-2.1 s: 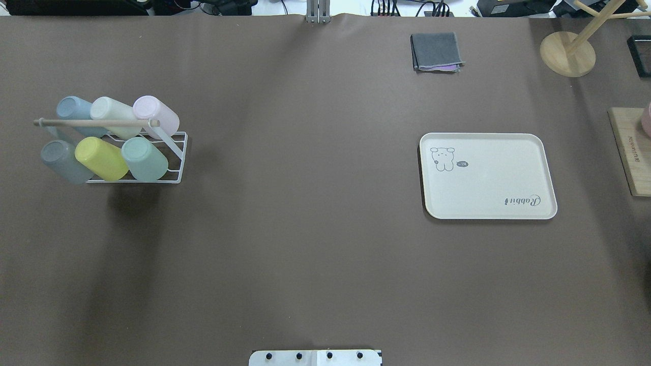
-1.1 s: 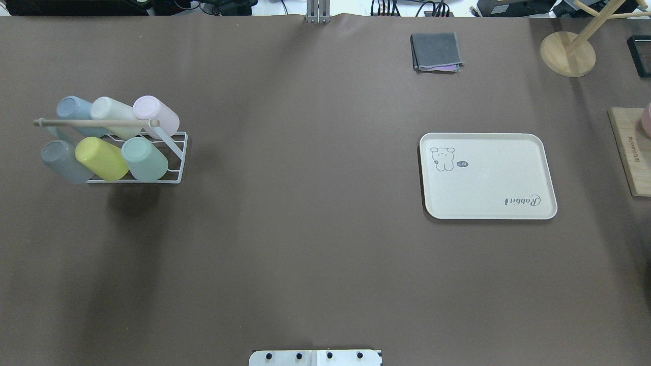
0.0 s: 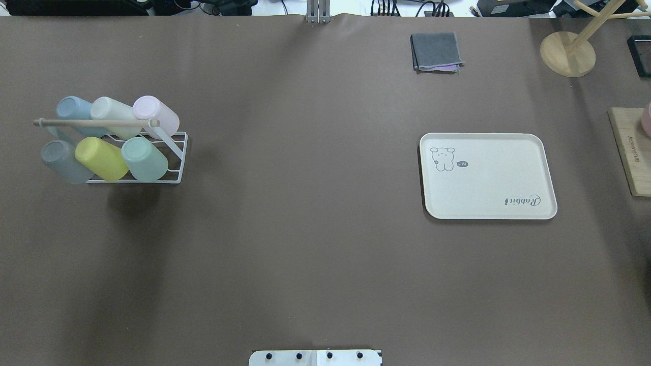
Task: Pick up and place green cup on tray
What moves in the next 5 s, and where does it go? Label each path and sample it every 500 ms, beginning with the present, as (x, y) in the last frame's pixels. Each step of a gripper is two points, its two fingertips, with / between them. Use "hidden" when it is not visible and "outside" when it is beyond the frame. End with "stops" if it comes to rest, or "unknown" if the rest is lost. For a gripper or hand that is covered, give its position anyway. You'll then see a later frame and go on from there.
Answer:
robot's left gripper: outside outside outside outside outside/(18, 162) (51, 143)/(84, 177) (102, 144)/(117, 190) (130, 131)/(121, 178) (152, 142)/(129, 182) (164, 150)/(138, 187) (175, 148)/(145, 180)
robot's right gripper: outside outside outside (638, 136)/outside (580, 155)/(616, 159) (553, 164)/(587, 166) (544, 174)/(577, 175) (539, 176)/(573, 176) (535, 173)/(567, 172) (536, 174)/(560, 174) (540, 176)/(554, 176)

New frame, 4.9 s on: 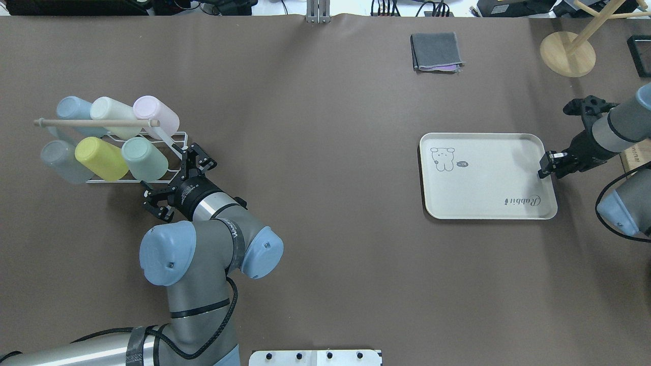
white rabbit tray: (487, 176) (487, 177) (488, 175) (482, 160) (463, 131) (423, 111) (379, 121) (333, 135) (327, 137) (321, 140) (315, 142)
green cup: (144, 160) (144, 160) (145, 159) (145, 157) (145, 152) (145, 153) (144, 156) (139, 160) (128, 160) (117, 160) (114, 160)
robot's left gripper: (174, 148)/(145, 180) (176, 147)/(146, 177) (170, 148)/(140, 178) (166, 141)/(137, 170) (159, 133)/(130, 161) (160, 137)/(132, 165) (155, 140)/(128, 167) (145, 142)/(122, 166) (140, 141)/(119, 165) (119, 137)/(97, 164) (112, 140)/(95, 172)
robot's right gripper: (540, 176)/(554, 176) (541, 176)/(550, 176) (545, 175)/(546, 175) (548, 158)/(549, 158) (534, 136)/(536, 136) (489, 114)/(490, 115) (432, 124)/(433, 124) (391, 132)/(393, 132) (376, 134)/(378, 135) stops

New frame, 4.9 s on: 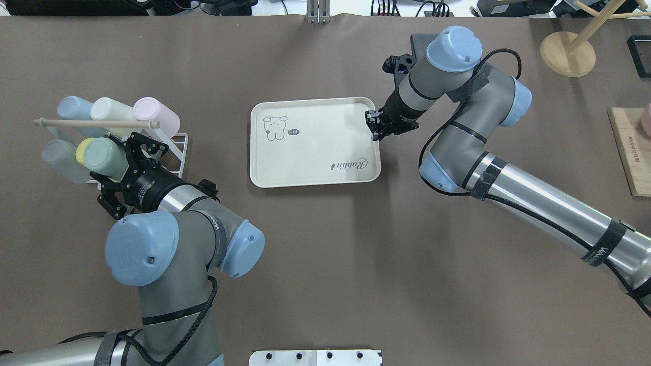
green cup: (108, 160) (163, 166) (219, 171) (276, 156) hidden (315, 109) (313, 104) (312, 101) (311, 100) (311, 103) (311, 108)
robot's left gripper: (110, 139)/(92, 170) (139, 157)/(143, 191) (200, 172)/(226, 192) (254, 159)/(283, 169) (284, 134)/(314, 140) (301, 120)/(328, 123) (299, 113)/(326, 114) (300, 110)/(326, 110) (300, 108)/(326, 107) (298, 111)/(323, 110) (300, 117)/(325, 116)
robot's right gripper: (375, 138)/(377, 138) (379, 132)/(381, 133) (376, 129)/(378, 130) (370, 128)/(377, 128) (364, 118)/(392, 120) (408, 83)/(443, 88) (463, 65)/(502, 64) (534, 66)/(577, 62) (604, 62)/(650, 55) outside outside

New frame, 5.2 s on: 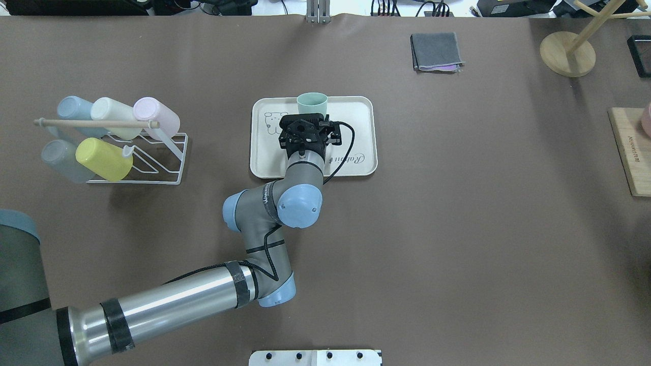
green cup: (312, 110) (310, 111) (308, 115) (308, 121) (309, 126) stops
robot's left gripper: (300, 118)/(326, 117) (298, 120)/(324, 118) (296, 122)/(323, 120) (295, 126)/(327, 124) (293, 125)/(328, 124) (286, 119)/(324, 121) (264, 103)/(304, 110) (205, 84)/(246, 92) (96, 58)/(139, 69) outside/(4, 80) outside

